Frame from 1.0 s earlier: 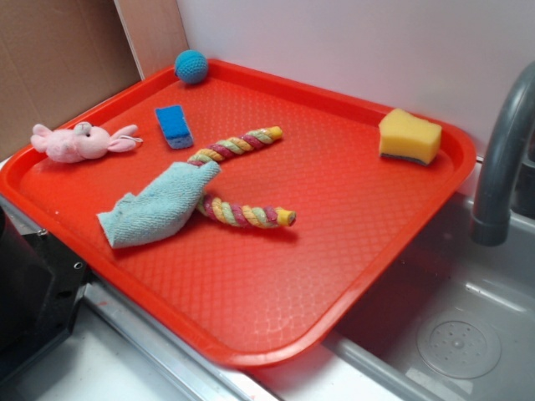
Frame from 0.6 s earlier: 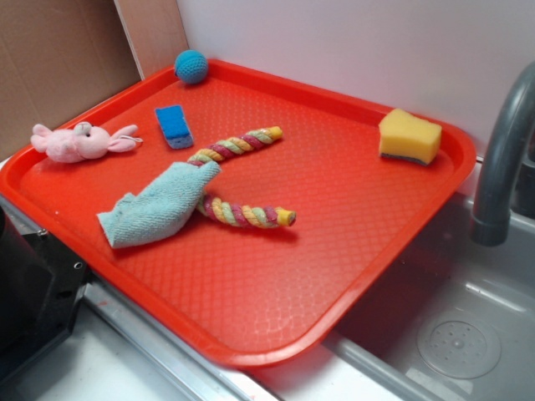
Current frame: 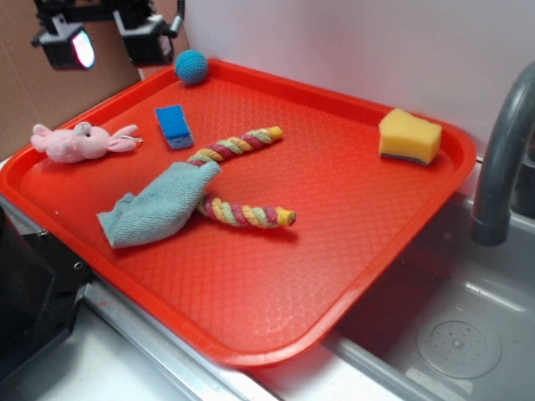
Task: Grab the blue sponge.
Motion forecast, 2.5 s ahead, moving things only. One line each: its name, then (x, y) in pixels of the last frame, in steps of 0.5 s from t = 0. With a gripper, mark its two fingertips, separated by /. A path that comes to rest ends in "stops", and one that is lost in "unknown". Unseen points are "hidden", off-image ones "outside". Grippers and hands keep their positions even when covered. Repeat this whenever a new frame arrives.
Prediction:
blue sponge: (174, 127) (177, 126) (180, 126) (154, 97) (110, 50) (74, 13)
robot's right gripper: (97, 81)/(158, 76) (121, 116)/(179, 103) (161, 140)/(211, 131) (174, 138)/(210, 135) (113, 58)/(152, 61) (112, 12)/(147, 22)

